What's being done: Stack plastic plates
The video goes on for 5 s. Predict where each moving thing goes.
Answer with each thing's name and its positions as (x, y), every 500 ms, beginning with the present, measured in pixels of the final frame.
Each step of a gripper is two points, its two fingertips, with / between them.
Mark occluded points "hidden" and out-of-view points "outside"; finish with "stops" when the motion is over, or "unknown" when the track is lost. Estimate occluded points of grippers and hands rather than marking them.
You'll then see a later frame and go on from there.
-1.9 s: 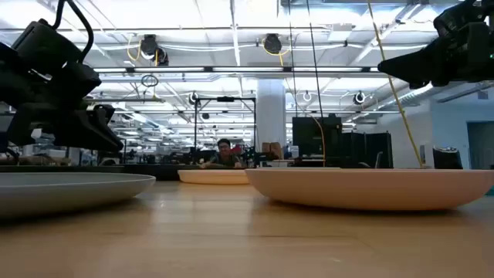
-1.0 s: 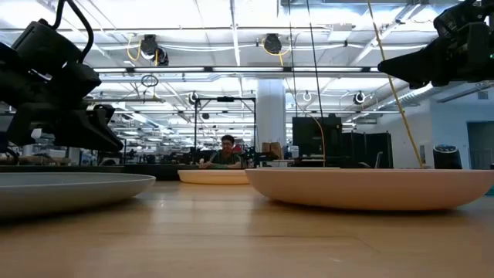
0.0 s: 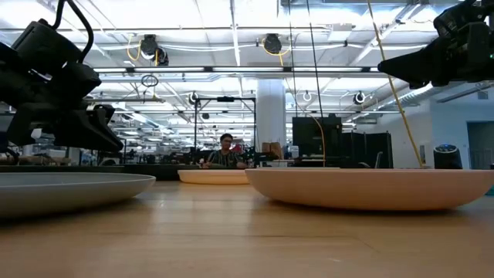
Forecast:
robot's left gripper: (121, 148)/(115, 150) (123, 148)/(117, 151) (146, 103)/(146, 98) (149, 51)/(148, 44) (165, 36)/(165, 30) (174, 105)/(175, 103) (191, 121)/(191, 120) (203, 106)/(201, 104) (213, 112)/(214, 111) (230, 120)/(231, 120) (238, 142)/(238, 145)
robot's right gripper: (383, 78)/(381, 79) (383, 78)/(381, 79) (385, 49)/(382, 53) (378, 41)/(377, 45) (367, 35)/(366, 39) (350, 33)/(350, 37) (347, 32)/(348, 36) (346, 30)/(347, 33) stops

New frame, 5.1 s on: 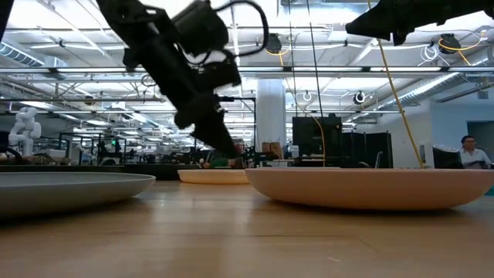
small pink plate: (227, 176) (227, 176) (225, 176) (230, 111) (147, 120) (65, 129) (16, 140) (17, 155) (19, 170) (22, 179) (28, 179)
robot's left gripper: (236, 152)/(236, 157) (228, 174)/(229, 182) (226, 180)/(226, 181) (233, 96)/(233, 96) (151, 9)/(150, 8) outside outside outside (18, 162)/(7, 166) (55, 171)/(46, 174) (62, 171)/(53, 175)

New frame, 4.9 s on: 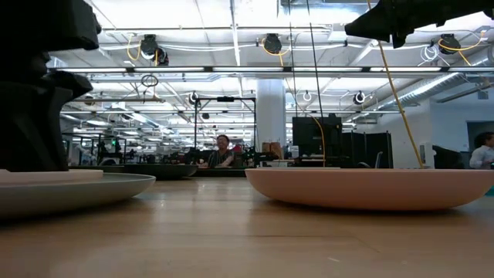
black plate: (157, 171) (157, 171) (157, 171) (157, 171) (157, 171) (157, 171) (157, 171) (161, 171) (171, 147) (137, 99) (55, 72)
robot's left gripper: (62, 179)/(53, 183) (93, 133)/(85, 136) (172, 109)/(169, 111) (183, 131)/(182, 131) (180, 141)/(178, 141) (172, 165)/(170, 166) (174, 167)/(173, 168) (170, 175)/(170, 177) (175, 154)/(175, 154) (153, 48)/(152, 47) outside
robot's right gripper: (345, 27)/(346, 30) (345, 26)/(346, 29) (345, 26)/(346, 29) (345, 26)/(346, 29) (345, 26)/(346, 28) (345, 25)/(346, 28) (345, 25)/(346, 27) (345, 25)/(346, 27) (347, 38)/(348, 40) (346, 66)/(346, 70) (332, 30)/(330, 37)

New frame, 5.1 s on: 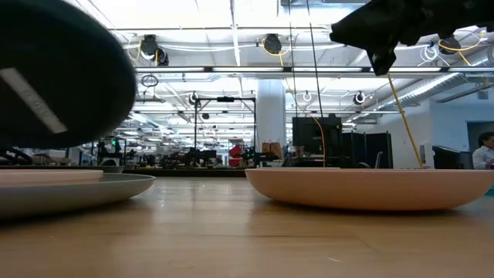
small pink plate: (28, 179) (28, 179) (28, 179) (28, 179) (28, 179) (28, 179) (28, 179) (28, 179) (36, 179) (40, 178) (40, 178)
black plate: (42, 71) (23, 99) (27, 158) (27, 158) (27, 158) (27, 158) (27, 158) (27, 158) (37, 116) (99, 56) (188, 106)
robot's left gripper: outside outside outside outside outside outside outside outside outside (71, 40)/(70, 40) (170, 110)/(169, 110)
robot's right gripper: (330, 26)/(329, 33) (330, 8)/(329, 17) outside/(329, 6) outside outside outside stops

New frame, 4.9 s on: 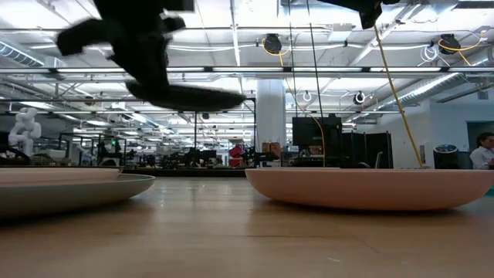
small pink plate: (40, 178) (40, 178) (40, 178) (40, 178) (40, 178) (40, 178) (40, 178) (40, 178) (38, 179) (28, 179) (63, 158)
black plate: (186, 97) (198, 144) (192, 154) (187, 165) (185, 172) stops
robot's left gripper: (164, 97)/(163, 97) (190, 139)/(189, 139) (186, 149)/(186, 149) (184, 157)/(183, 157) (151, 143)/(147, 140) (82, 129)/(69, 126) (79, 129)/(59, 132) (77, 166)/(61, 170) (68, 173)/(50, 177) (58, 174)/(51, 176) (70, 145)/(70, 145)

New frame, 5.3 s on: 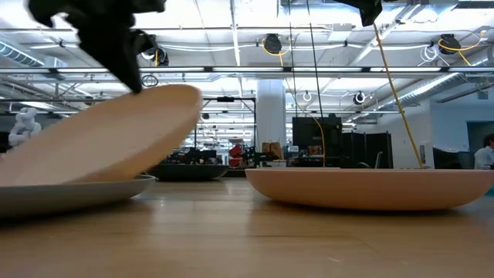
small pink plate: (95, 141) (129, 154) (164, 167) (198, 180) stops
black plate: (63, 173) (63, 173) (63, 173) (63, 173) (65, 173) (70, 173) (87, 162) (68, 112) (32, 109) (28, 159) (29, 175)
robot's left gripper: (140, 93)/(140, 93) (189, 114)/(189, 114) (196, 124)/(197, 125) (126, 138)/(125, 139) (98, 160)/(96, 162) (84, 180)/(83, 183) (86, 173)/(86, 173) (48, 86)/(47, 86) outside outside (63, 4)/(48, 4)
robot's right gripper: outside outside outside outside outside outside outside outside outside outside (310, 4)/(311, 10)

